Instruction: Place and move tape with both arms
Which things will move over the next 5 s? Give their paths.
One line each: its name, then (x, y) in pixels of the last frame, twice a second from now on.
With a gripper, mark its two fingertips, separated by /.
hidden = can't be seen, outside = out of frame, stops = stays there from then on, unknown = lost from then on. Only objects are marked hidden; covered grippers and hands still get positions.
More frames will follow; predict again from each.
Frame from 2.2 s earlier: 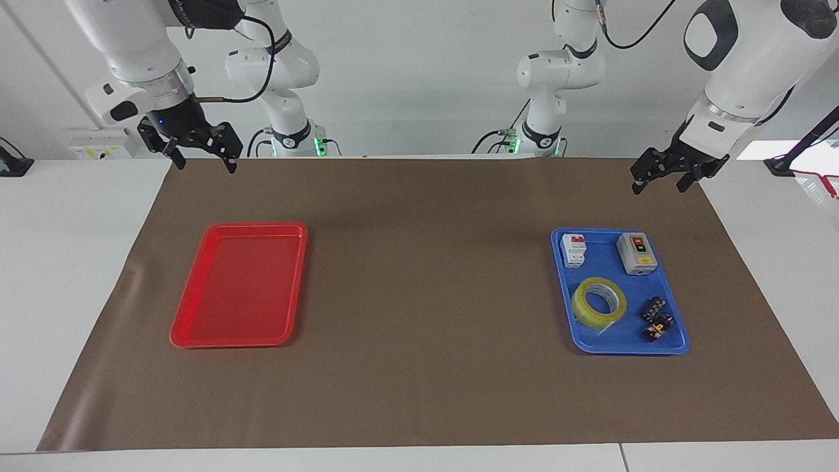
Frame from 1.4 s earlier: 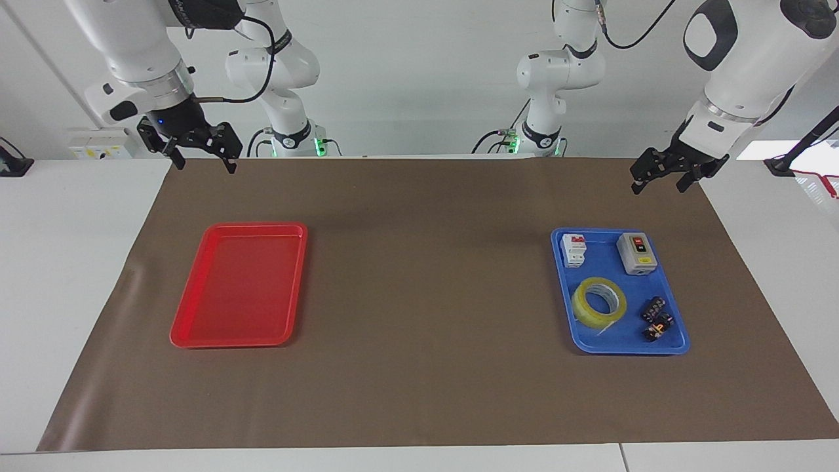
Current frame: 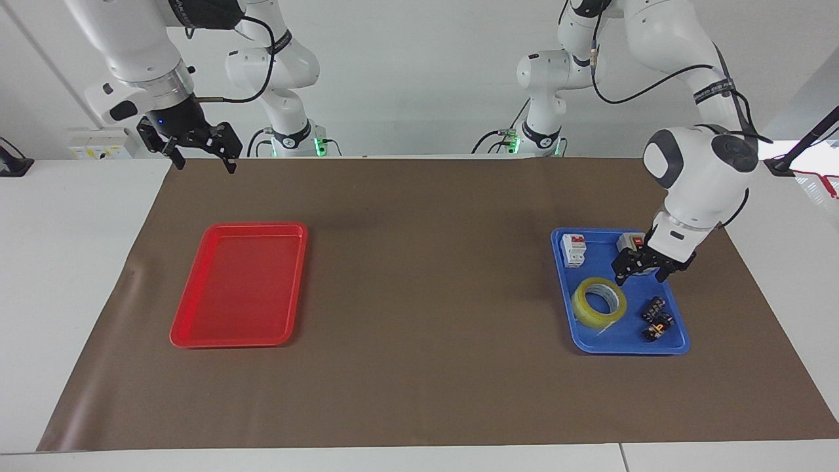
yellow tape roll: (599, 303) (599, 303) (601, 297) (599, 289) (556, 269) (480, 267) (442, 269) stops
robot's left gripper: (623, 282)/(660, 278) (610, 303)/(645, 299) (612, 305)/(625, 303) (620, 290)/(628, 289) (576, 271)/(584, 270) (483, 266)/(491, 264) (453, 271)/(461, 270) (443, 271)/(465, 267) (467, 265)/(502, 257) (549, 248)/(588, 240) (620, 215)/(659, 211)
robot's right gripper: (183, 165)/(231, 169) (183, 165)/(231, 169) (183, 165)/(231, 169) (183, 165)/(231, 169) (183, 165)/(231, 169) (183, 165)/(231, 169) (176, 173)/(224, 177) (181, 182)/(229, 186) (182, 183)/(230, 186) (243, 197)/(290, 196) (360, 245)/(401, 243)

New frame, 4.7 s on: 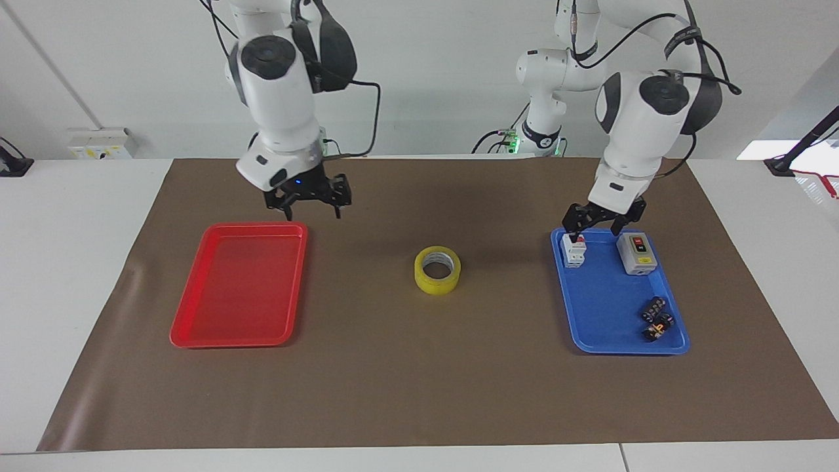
yellow tape roll: (437, 270) (437, 270) (437, 270) (437, 270) (436, 269) (429, 264) (372, 257) (297, 263) (248, 269) stops
robot's left gripper: (578, 239)/(617, 232) (634, 205)/(674, 200) (659, 183)/(700, 178) (651, 184)/(692, 179) stops
robot's right gripper: (290, 216)/(335, 214) (386, 253)/(425, 250) (405, 268)/(440, 263) (401, 273)/(434, 264) (407, 274)/(429, 268) (412, 271)/(420, 269) (356, 267)/(365, 266) (249, 267)/(259, 265) (225, 282)/(234, 279) stops

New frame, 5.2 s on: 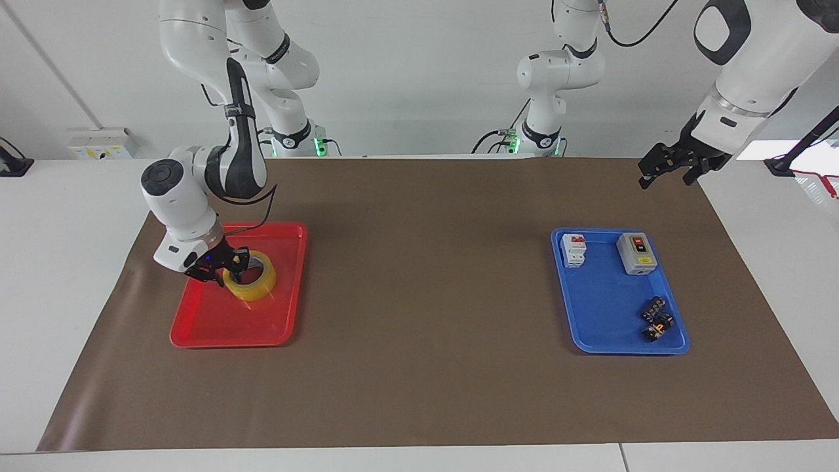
robot's right gripper: (222, 285)/(238, 280) (202, 276)/(244, 270) (179, 237)/(225, 239) (163, 172)/(209, 180) (169, 169)/(213, 177) (178, 169)/(224, 175) stops

